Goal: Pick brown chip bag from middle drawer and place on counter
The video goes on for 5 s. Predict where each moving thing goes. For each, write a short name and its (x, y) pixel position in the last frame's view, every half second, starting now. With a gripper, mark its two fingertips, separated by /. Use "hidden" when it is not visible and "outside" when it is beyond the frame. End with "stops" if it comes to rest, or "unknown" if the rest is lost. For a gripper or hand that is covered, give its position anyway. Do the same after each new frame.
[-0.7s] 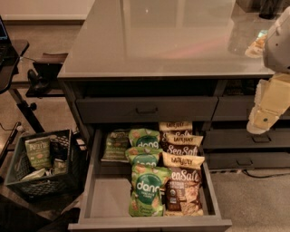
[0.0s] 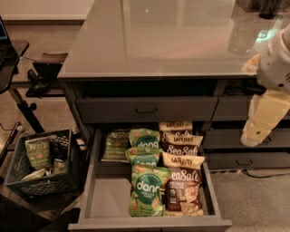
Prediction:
robot gripper: (245, 143)/(243, 69) (235, 163)/(236, 94) (225, 183)/(229, 118) (216, 198)/(222, 138) (207, 205)/(215, 148) (194, 207)/(205, 156) (189, 205)/(201, 158) (186, 201)/(197, 159) (184, 200)/(195, 160) (182, 199)/(194, 161) (180, 201)/(192, 163)

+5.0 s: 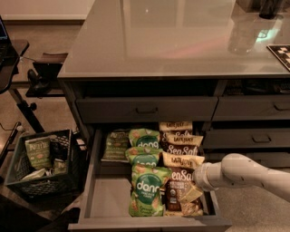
brown Late July sea salt chip bag: (184, 185) (184, 185) (184, 186) (183, 187) (183, 188) (183, 188) (183, 188) (184, 187) (186, 185) (189, 181) (194, 170)
robot gripper: (180, 201)/(192, 163) (180, 205)/(191, 165) (177, 207)/(189, 168) (174, 208)/(187, 169) (173, 208)/(185, 169) (173, 207)/(185, 170) (176, 199)/(186, 172) (181, 188)/(186, 174) (186, 182)/(188, 172) (191, 177)/(193, 168) (199, 164)/(201, 156)

